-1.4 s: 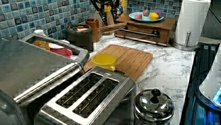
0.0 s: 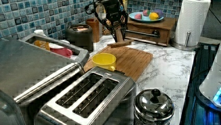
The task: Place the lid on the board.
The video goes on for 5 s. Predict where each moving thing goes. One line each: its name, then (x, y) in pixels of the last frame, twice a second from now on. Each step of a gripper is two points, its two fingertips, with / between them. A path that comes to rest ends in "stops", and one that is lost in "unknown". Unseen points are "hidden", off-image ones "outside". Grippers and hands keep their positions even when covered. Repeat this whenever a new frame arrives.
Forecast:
round wooden lid with peg handle: (120, 41) (121, 43) (123, 44) (124, 46) (126, 45) (129, 45) (131, 51) (131, 51) (130, 51) stops
black robot gripper: (116, 42)/(124, 40) (118, 43)/(125, 41) (119, 44)/(126, 43) (120, 45)/(127, 44) (122, 45)/(129, 44) (125, 45)/(133, 44) (127, 50)/(138, 48) (124, 50)/(138, 47) (120, 48)/(135, 44) (117, 46)/(133, 42) (117, 47)/(133, 42)

